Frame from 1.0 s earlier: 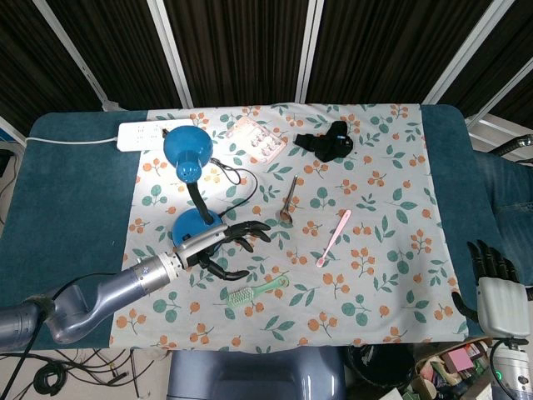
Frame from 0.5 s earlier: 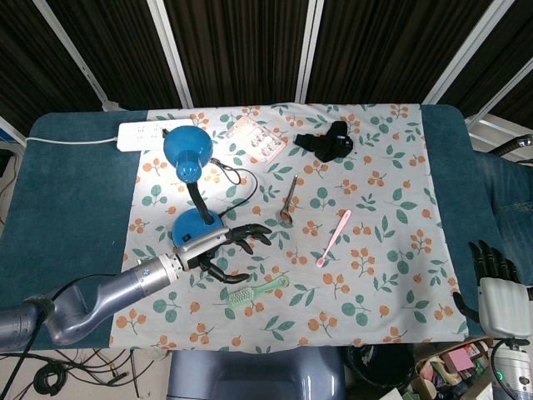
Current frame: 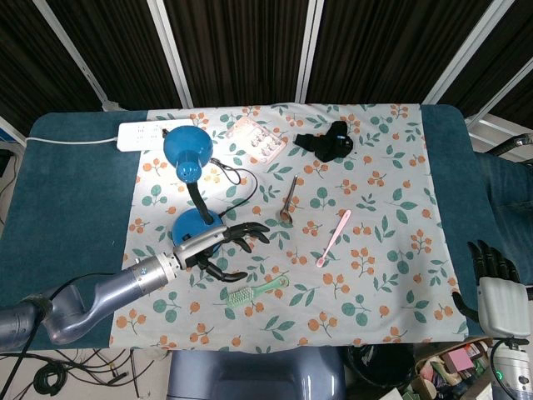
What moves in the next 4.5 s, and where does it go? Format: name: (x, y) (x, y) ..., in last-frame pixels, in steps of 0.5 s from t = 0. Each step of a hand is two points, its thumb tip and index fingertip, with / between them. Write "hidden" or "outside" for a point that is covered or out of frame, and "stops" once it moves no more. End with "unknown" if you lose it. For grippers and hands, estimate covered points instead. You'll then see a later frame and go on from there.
left robot hand: (247, 274)/(269, 230) (232, 273)/(257, 230) (179, 248)/(200, 229) (141, 237)/(160, 220) (152, 244)/(171, 228) (165, 251)/(187, 238) (168, 252)/(188, 238) (171, 251)/(189, 238) (157, 258)/(175, 220) (59, 271)/(52, 218)

